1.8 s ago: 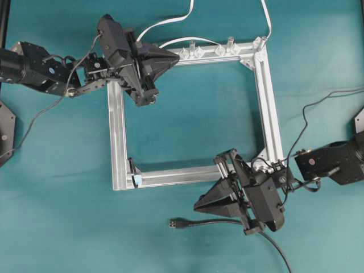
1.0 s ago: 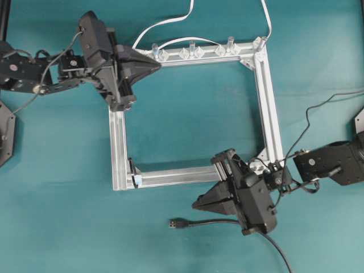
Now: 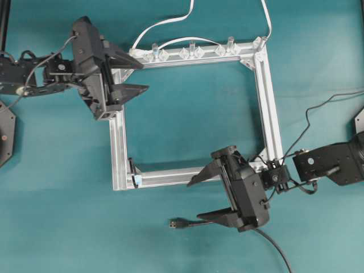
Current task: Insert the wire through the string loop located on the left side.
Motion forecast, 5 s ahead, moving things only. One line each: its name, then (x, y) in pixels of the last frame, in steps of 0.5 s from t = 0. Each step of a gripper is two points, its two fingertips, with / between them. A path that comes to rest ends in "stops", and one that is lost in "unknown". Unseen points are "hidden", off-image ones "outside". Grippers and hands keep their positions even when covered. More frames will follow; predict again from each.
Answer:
black USB cable: (234, 224) (234, 224) (234, 224) (235, 227) (235, 229) (237, 227) (242, 224) (244, 220) (242, 207) (242, 194) (243, 184)
robot's left gripper: (140, 62)/(148, 93) (123, 68)/(131, 98) (120, 70)/(127, 100) (120, 70)/(127, 101) (117, 71)/(124, 102) (114, 72)/(121, 103) (114, 79)/(120, 109) (115, 87)/(119, 119) (112, 91)/(115, 123) (109, 110)/(108, 146) (104, 126)/(100, 162)
robot's right gripper: (202, 223)/(189, 185) (201, 238)/(192, 201) (194, 241)/(188, 207) (196, 234)/(192, 212) (197, 231)/(196, 225) (197, 231)/(196, 225) (199, 229)/(198, 223) (198, 222)/(197, 216) (195, 214)/(194, 208) (186, 190)/(185, 184) (184, 177)/(183, 172)

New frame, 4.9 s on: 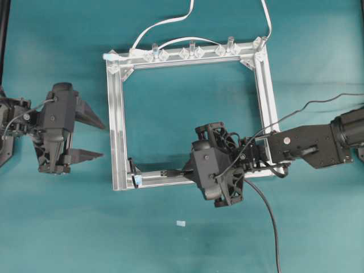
black USB cable: (243, 184) (243, 184) (243, 184) (242, 184) (233, 184) (223, 185) (215, 185) (212, 188) stops
robot's left gripper: (105, 124)/(101, 160) (103, 129)/(98, 165) (103, 129)/(98, 165) (102, 129)/(97, 165) (102, 129)/(97, 165) (102, 130)/(97, 166) (102, 131)/(97, 167) (102, 131)/(97, 167) (101, 132)/(96, 167) (100, 133)/(94, 168) (96, 138)/(89, 173)
robot's right gripper: (184, 177)/(183, 172) (183, 176)/(183, 170) (183, 176)/(183, 170) (183, 176)/(183, 170) (170, 178)/(170, 172) (157, 175)/(157, 170) (146, 176)/(145, 170) (137, 176)/(136, 170) (134, 174)/(134, 169) stops

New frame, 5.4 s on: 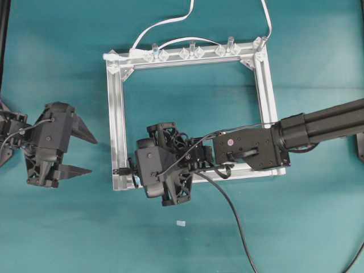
black USB cable: (209, 188) (209, 188) (209, 188) (209, 188) (209, 188) (209, 187) (209, 187) (210, 189) (210, 200) (208, 215) (207, 229)
robot's left gripper: (96, 140)/(89, 175) (98, 145)/(90, 181) (114, 149)/(106, 184) (128, 153)/(122, 187) (128, 164)/(125, 177) (128, 165)/(126, 176) (129, 166)/(127, 178) (129, 167)/(127, 179) (120, 169)/(117, 181) (84, 161)/(81, 173) (72, 162)/(68, 174)
robot's right gripper: (134, 174)/(134, 169) (134, 174)/(133, 169) (134, 174)/(134, 169) (134, 174)/(134, 169) (134, 173)/(134, 168) (134, 173)/(134, 167) (138, 175)/(137, 167) (146, 192)/(140, 156) (147, 192)/(141, 156) stops

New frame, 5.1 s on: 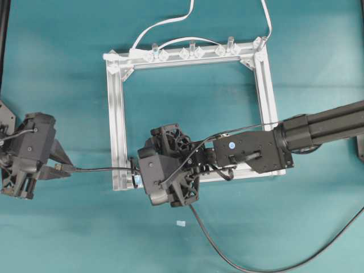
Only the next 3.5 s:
robot's left gripper: (71, 164)/(67, 176) (70, 165)/(66, 177) (71, 157)/(63, 186) (71, 157)/(63, 186) (60, 145)/(53, 175) (53, 130)/(47, 159) (51, 126)/(45, 156) (54, 124)/(47, 155)
robot's right gripper: (149, 192)/(143, 156) (149, 192)/(143, 156) (148, 192)/(143, 156) (147, 192)/(141, 155) (140, 185)/(134, 145) (137, 186)/(132, 145) (143, 174)/(140, 133) (146, 173)/(142, 132)

